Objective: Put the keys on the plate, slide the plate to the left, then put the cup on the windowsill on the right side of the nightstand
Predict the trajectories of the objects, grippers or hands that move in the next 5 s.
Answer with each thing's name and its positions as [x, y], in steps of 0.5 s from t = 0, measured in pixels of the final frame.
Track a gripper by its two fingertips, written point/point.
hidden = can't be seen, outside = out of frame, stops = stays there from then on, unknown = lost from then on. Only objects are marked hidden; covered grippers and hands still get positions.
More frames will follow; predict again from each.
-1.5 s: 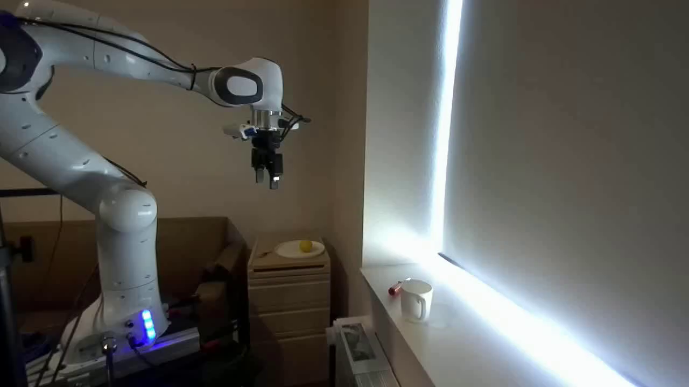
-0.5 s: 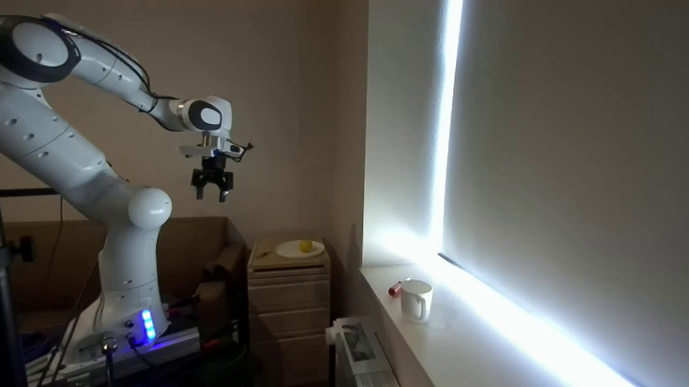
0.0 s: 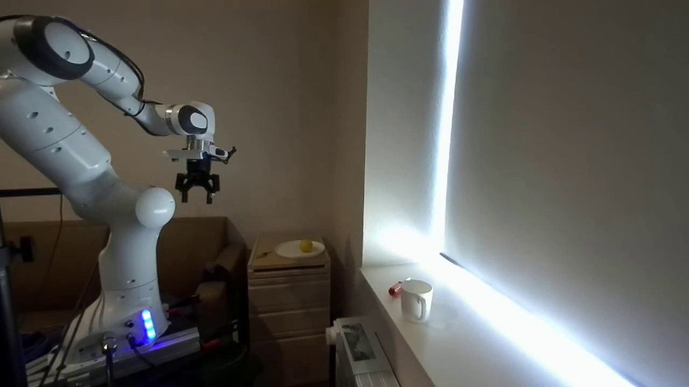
gripper: [210, 203]/[187, 202] [209, 222]/[190, 218] [211, 221]/[194, 217] [222, 235]/[211, 230] [235, 223]/[230, 216] [247, 232]/[243, 227] [250, 242]/[248, 235] [253, 238]/[250, 232] [265, 244]/[262, 238] [263, 248]/[260, 242] [263, 250]/[260, 243]

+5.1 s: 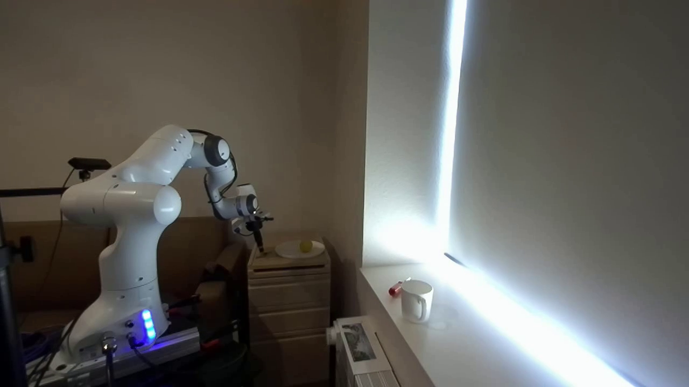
gripper: [263, 251]/[260, 245] [263, 256]/[261, 249] [266, 258]/[264, 251] [267, 256]/[266, 252] [267, 253]/[267, 252] [261, 241]/[261, 241] [270, 214]/[270, 213] [261, 227]/[262, 223] [250, 241]/[252, 234] [249, 246]/[252, 239] [249, 248]/[253, 241]

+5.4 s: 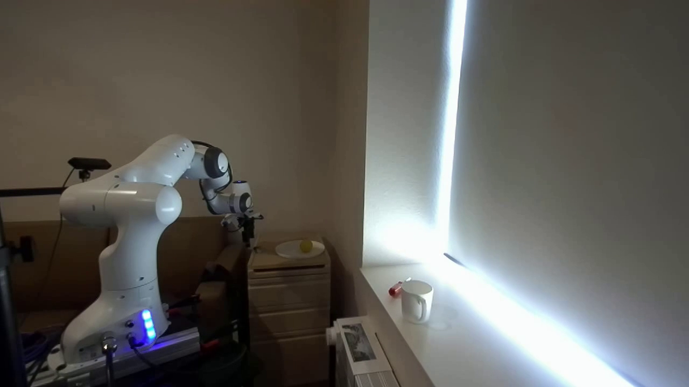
keys: [256, 248] [257, 249] [257, 249] [258, 250] [259, 250] [261, 250] [272, 239] [282, 229] [286, 234] [290, 240] [292, 244]
gripper: [250, 247]/[253, 238] [259, 252]/[260, 245] [263, 253]/[261, 247] [263, 253]/[260, 247] [264, 251]/[263, 248] [265, 251]/[265, 251] [271, 243]/[271, 243] [289, 225]/[289, 225] [302, 229]/[302, 229] [298, 240]/[298, 240] [297, 243]/[297, 243]

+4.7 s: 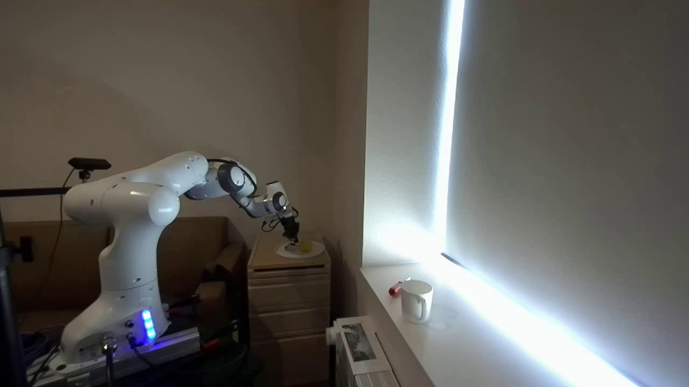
gripper: [297, 242]/[297, 242] [298, 242]/[298, 241] [300, 239]/[302, 235] [288, 228]/[294, 220] [282, 209]/[292, 203] [285, 198]/[296, 198] [284, 196]/[295, 195] [276, 212]/[289, 212] [255, 236]/[267, 233] [261, 243]/[274, 238] [257, 245]/[272, 242]

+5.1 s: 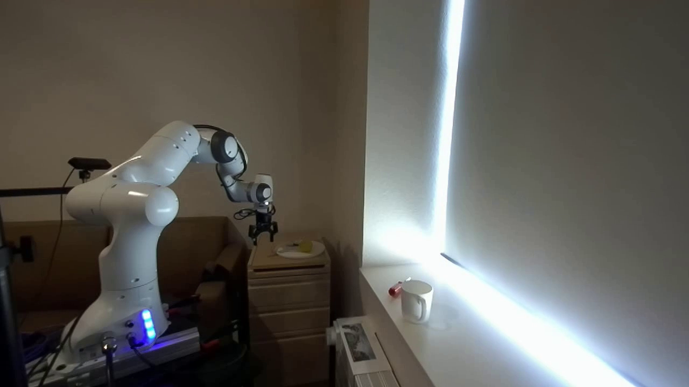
keys: [294, 245] [294, 245] [294, 245] [294, 245] [293, 245] [287, 246] [277, 247] [271, 247] stops
white plate: [300, 249] [300, 249] [300, 249] [300, 249] [299, 250] [294, 251] [285, 251] [279, 252] stops
yellow lemon: [306, 246] [306, 246] [306, 246] [306, 246] [305, 246] [300, 247] [290, 248] [284, 248] stops
gripper: [257, 246]/[271, 242] [259, 249]/[275, 246] [260, 252]/[276, 249] [263, 254]/[279, 251] [263, 255]/[279, 252] [254, 255]/[271, 254] [243, 255]/[259, 255] [240, 255]/[256, 255] [244, 240]/[259, 239] [257, 214]/[273, 213] [275, 200]/[295, 200]

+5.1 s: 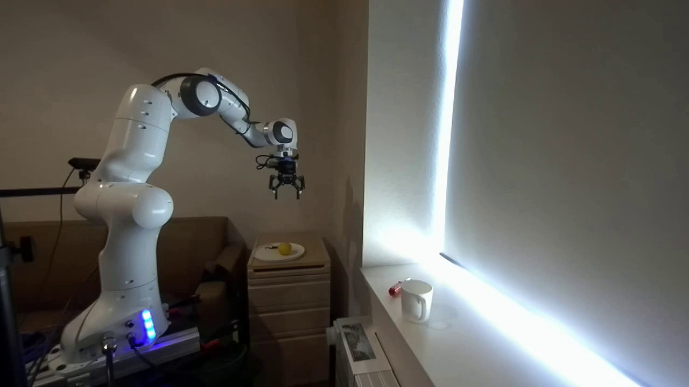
gripper: [278, 200]/[297, 199] [289, 208]/[311, 208] [297, 213]/[319, 213] [341, 231]/[362, 233] [358, 245]/[378, 251] [376, 254]/[391, 264] [393, 269]/[399, 282] [394, 274]/[398, 289] [394, 287]/[392, 306] [391, 279]/[389, 297] [400, 286]/[397, 306]

